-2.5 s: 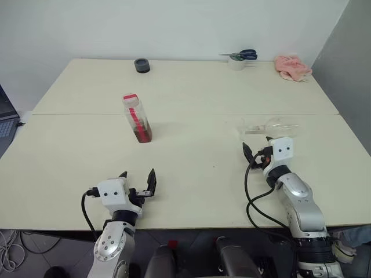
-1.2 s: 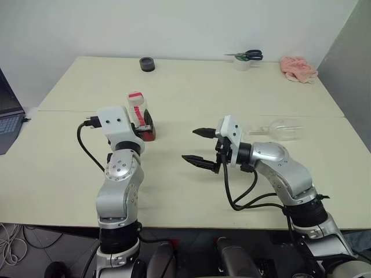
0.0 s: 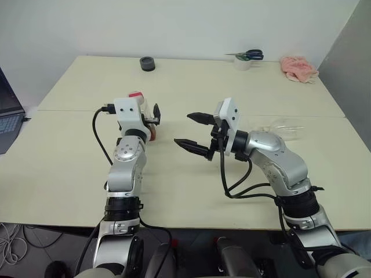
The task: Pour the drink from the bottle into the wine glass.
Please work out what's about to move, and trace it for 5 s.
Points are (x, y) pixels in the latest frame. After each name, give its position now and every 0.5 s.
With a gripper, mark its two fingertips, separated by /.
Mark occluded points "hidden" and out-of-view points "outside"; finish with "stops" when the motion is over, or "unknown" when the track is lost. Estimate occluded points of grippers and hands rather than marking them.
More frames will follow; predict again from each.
clear bottle with red stripe: (143, 118) (143, 118) (150, 121) (161, 127) (172, 130) (179, 131) (187, 137) (197, 147) (203, 153) (206, 148) (207, 144)
white bottle cap with red stripe: (135, 97) (136, 97) (145, 99) (157, 104) (169, 107) (177, 108) (187, 114) (198, 123) (205, 127) (209, 123) (211, 120)
left gripper: (132, 105)/(157, 103) (134, 105)/(153, 103) (144, 108)/(157, 107) (156, 114)/(169, 115) (167, 118)/(179, 123) (176, 120)/(187, 127) (184, 124)/(197, 133) (196, 131)/(209, 141) (203, 134)/(217, 146) (205, 131)/(217, 142) (205, 129)/(217, 140)
right gripper: (174, 140)/(187, 116) (175, 140)/(189, 116) (171, 130)/(186, 108) (163, 114)/(181, 94) (159, 110)/(178, 92) (165, 113)/(184, 96) (176, 121)/(186, 107) (189, 133)/(192, 117) (200, 148)/(201, 120) (195, 133)/(208, 112) (193, 126)/(212, 110)

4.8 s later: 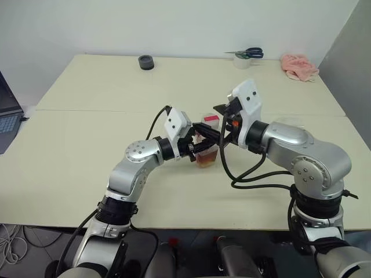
right gripper: (192, 125)/(213, 107) (194, 124)/(210, 112) (201, 136)/(203, 122) (199, 135)/(204, 114) (198, 130)/(210, 106) (203, 119)/(221, 109) (207, 115)/(218, 108) (204, 119)/(218, 111) (198, 123)/(212, 114) (199, 129)/(207, 116) (202, 139)/(211, 117)

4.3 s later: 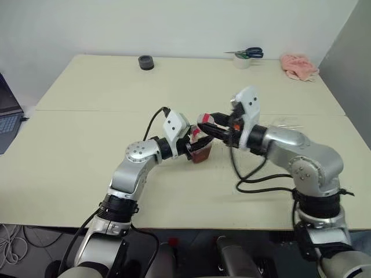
clear bottle with red stripe: (202, 141) (206, 143) (209, 143) (210, 140) (211, 140) (210, 140) (210, 140) (210, 141) (200, 135) (176, 124) (125, 117)
white bottle cap with red stripe: (206, 120) (210, 122) (213, 123) (213, 119) (215, 119) (214, 118) (214, 118) (209, 123) hidden hidden hidden
left gripper: (199, 126)/(213, 137) (203, 127)/(217, 139) (206, 127)/(220, 140) (207, 124)/(221, 137) (208, 125)/(223, 137) (207, 125)/(222, 136) (207, 125)/(223, 136) (207, 125)/(222, 136) (196, 119)/(212, 129) (171, 110)/(187, 116) (115, 104)/(133, 105)
right gripper: (197, 125)/(206, 115) (201, 135)/(210, 116) (204, 142)/(213, 116) (204, 131)/(214, 108) (196, 122)/(208, 102) (196, 121)/(211, 103) (203, 124)/(217, 105) (211, 128)/(224, 109) (215, 131)/(228, 110) (209, 131)/(222, 110) (189, 145)/(200, 119)

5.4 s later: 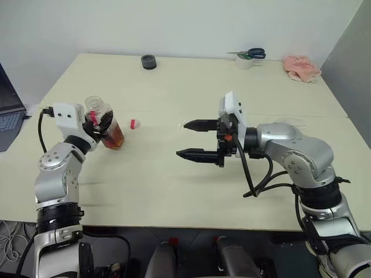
clear bottle with red stripe: (106, 124) (103, 123) (101, 124) (104, 123) (105, 123) (94, 127) stops
white bottle cap with red stripe: (134, 124) (134, 124) (133, 125) (135, 124) (136, 124) (127, 126) stops
clear wine glass: (275, 130) (275, 130) (275, 130) (277, 131) (278, 131) (271, 127) (271, 127) (272, 127) (245, 122) (209, 122) (194, 122)
left gripper: (93, 111)/(112, 111) (90, 110)/(109, 110) (84, 119)/(112, 122) (112, 142)/(135, 149) (162, 155)/(179, 169) (183, 147)/(196, 167) (180, 148)/(194, 168) (176, 147)/(191, 166) (164, 150)/(181, 167) (150, 154)/(168, 169) (143, 156)/(162, 171)
right gripper: (176, 153)/(184, 126) (169, 134)/(182, 111) (168, 128)/(183, 106) (190, 121)/(205, 108) (228, 115)/(241, 119) (253, 121)/(258, 138) (254, 115)/(253, 134) (252, 118)/(268, 116) (227, 123)/(241, 121) (197, 131)/(209, 130) (180, 140)/(202, 133)

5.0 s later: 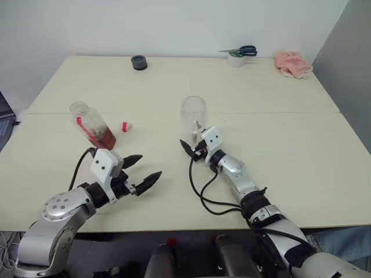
clear bottle with red stripe: (93, 127) (97, 126) (94, 127) (95, 126) (96, 126) (96, 126) (95, 125) (114, 80) (155, 81) (173, 74) (184, 76)
white bottle cap with red stripe: (126, 127) (129, 126) (126, 127) (127, 126) (128, 126) (129, 126) (129, 126) (143, 121) (133, 123) (136, 122) (136, 122)
clear wine glass: (194, 122) (197, 122) (194, 122) (195, 122) (196, 122) (197, 122) (197, 122) (211, 122) (200, 121) (203, 121) (203, 121)
left gripper: (143, 156)/(162, 171) (113, 157)/(137, 163) (86, 158)/(113, 162) (82, 142)/(110, 146) (78, 126)/(107, 131) (75, 113)/(106, 119) (79, 113)/(100, 116) (101, 66)/(122, 72) (163, 67)/(173, 85) (185, 59)/(189, 80) (198, 67)/(194, 87)
right gripper: (180, 140)/(202, 133) (208, 152)/(222, 134) (223, 111)/(230, 79) (209, 110)/(216, 79) (195, 109)/(203, 79) (184, 108)/(192, 78) (184, 108)/(192, 77) (232, 109)/(246, 85) (235, 131)/(252, 108) (230, 136)/(246, 114) (225, 128)/(242, 108)

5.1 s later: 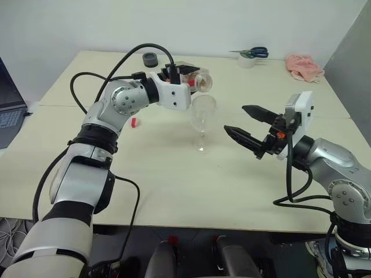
clear bottle with red stripe: (187, 76) (187, 71) (187, 64) (185, 63) (183, 61) (181, 60) (178, 61) (163, 67) (128, 97) (100, 122) (102, 125)
left gripper: (200, 69)/(195, 89) (201, 66)/(195, 87) (201, 62)/(195, 83) (199, 61)/(193, 82) (197, 60)/(191, 81) (196, 58)/(190, 80) (192, 57)/(188, 78) (172, 49)/(180, 70) (122, 83)/(136, 92) (83, 112)/(102, 112) (84, 121)/(110, 122)
right gripper: (224, 126)/(242, 107) (227, 125)/(245, 107) (230, 123)/(249, 106) (229, 122)/(248, 105) (229, 122)/(247, 105) (228, 121)/(247, 104) (226, 118)/(245, 101) (214, 105)/(233, 81) (186, 113)/(201, 86) (165, 118)/(178, 89) (173, 113)/(186, 85)

